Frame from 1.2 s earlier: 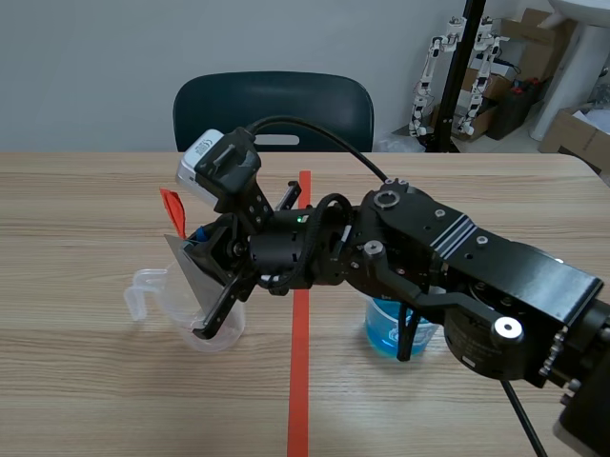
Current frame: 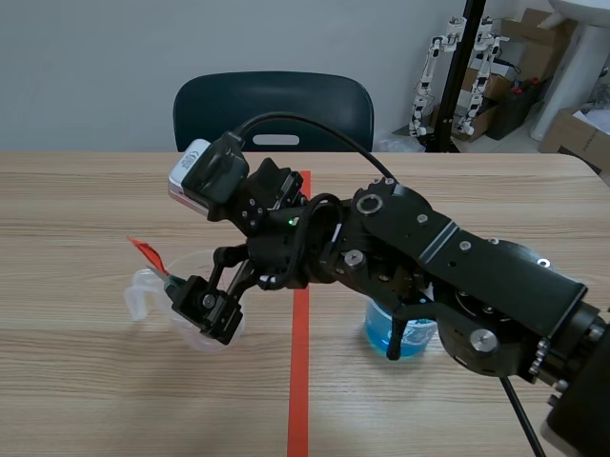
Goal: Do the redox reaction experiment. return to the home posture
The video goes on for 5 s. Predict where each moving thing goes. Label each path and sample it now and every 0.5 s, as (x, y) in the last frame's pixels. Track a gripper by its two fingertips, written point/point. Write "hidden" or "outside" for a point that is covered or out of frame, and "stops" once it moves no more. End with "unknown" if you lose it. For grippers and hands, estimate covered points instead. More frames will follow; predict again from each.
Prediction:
gray metal strip with red ribbon: (185, 292) (200, 282) (214, 272) (226, 264) stops
robot's left gripper: outside outside outside/(81, 422) (43, 310)/(140, 353) (92, 238)/(180, 301) (123, 228)/(211, 302) (101, 258)/(183, 351) (46, 251)/(134, 338) (33, 244)/(123, 327) stops
robot's right gripper: (177, 279)/(228, 208) (140, 249)/(200, 175) (140, 143)/(220, 66) (290, 89)/(358, 23) (445, 81)/(524, 33) (582, 95)/outside (553, 46)/outside (519, 87)/outside (490, 204)/outside (491, 223)/(606, 120) (491, 219)/(607, 115)

